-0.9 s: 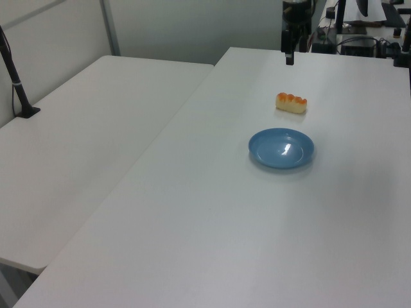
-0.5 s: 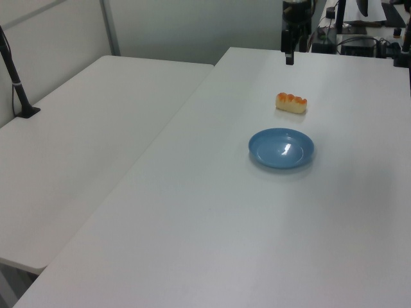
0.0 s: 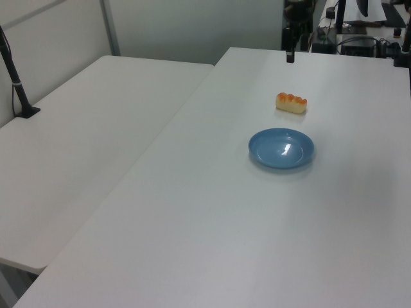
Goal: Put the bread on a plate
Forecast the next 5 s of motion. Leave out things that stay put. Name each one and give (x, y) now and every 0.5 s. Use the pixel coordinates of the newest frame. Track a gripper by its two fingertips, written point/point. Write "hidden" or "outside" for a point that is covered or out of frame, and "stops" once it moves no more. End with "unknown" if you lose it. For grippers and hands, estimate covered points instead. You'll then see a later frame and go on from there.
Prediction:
bread roll: (291, 103) (291, 103) (291, 103) (291, 103) (291, 103) (291, 103) (291, 103) (290, 95) (289, 64) (277, 77) (270, 113)
gripper: (304, 51)/(291, 63) (304, 51)/(291, 63) (307, 51)/(293, 63) (299, 67)/(284, 78) (292, 87)/(278, 98) (293, 93)/(279, 105) (296, 99)/(285, 110) (293, 101)/(288, 106) (292, 66)/(286, 71) (278, 80)/(272, 85) (273, 117)/(266, 123)

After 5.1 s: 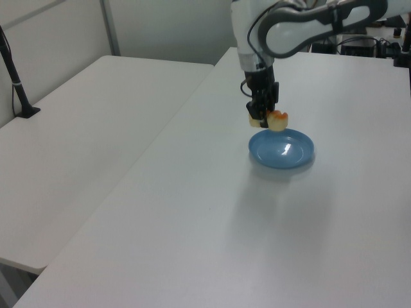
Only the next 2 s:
bread roll: (268, 120) (268, 152) stops
gripper: (271, 121)/(265, 128) (272, 150)/(263, 162) (274, 143)/(259, 161) (276, 107)/(260, 123) (299, 58)/(283, 71)

